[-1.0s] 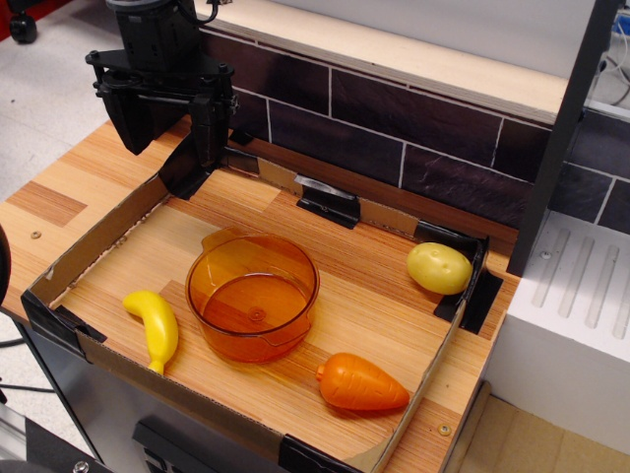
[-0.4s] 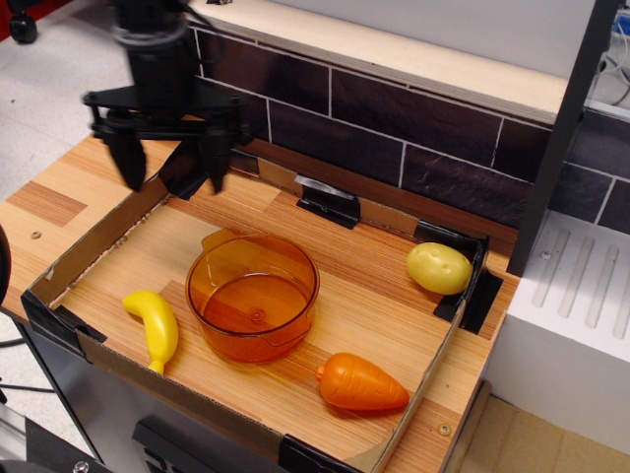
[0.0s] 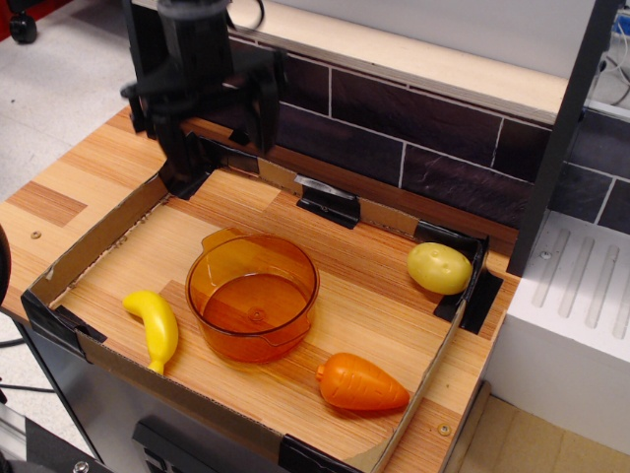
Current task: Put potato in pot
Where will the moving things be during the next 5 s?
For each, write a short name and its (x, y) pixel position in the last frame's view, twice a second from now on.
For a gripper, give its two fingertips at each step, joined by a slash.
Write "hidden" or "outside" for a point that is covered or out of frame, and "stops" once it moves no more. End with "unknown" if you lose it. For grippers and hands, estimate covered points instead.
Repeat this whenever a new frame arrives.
yellow toy potato: (439, 268) (439, 268) (439, 268) (440, 267) (442, 263) (435, 283) (427, 286) (370, 225) (250, 192) (243, 241) (243, 289)
black robot gripper: (184, 175)/(266, 153) (257, 207)/(321, 169) (340, 281)/(396, 230) (376, 289)/(422, 238) (407, 300)/(448, 244) (422, 324)/(456, 271) (415, 322)/(449, 274) (359, 265)/(395, 219) (237, 236)/(285, 193) (226, 282)/(279, 246) (227, 279)/(294, 236)

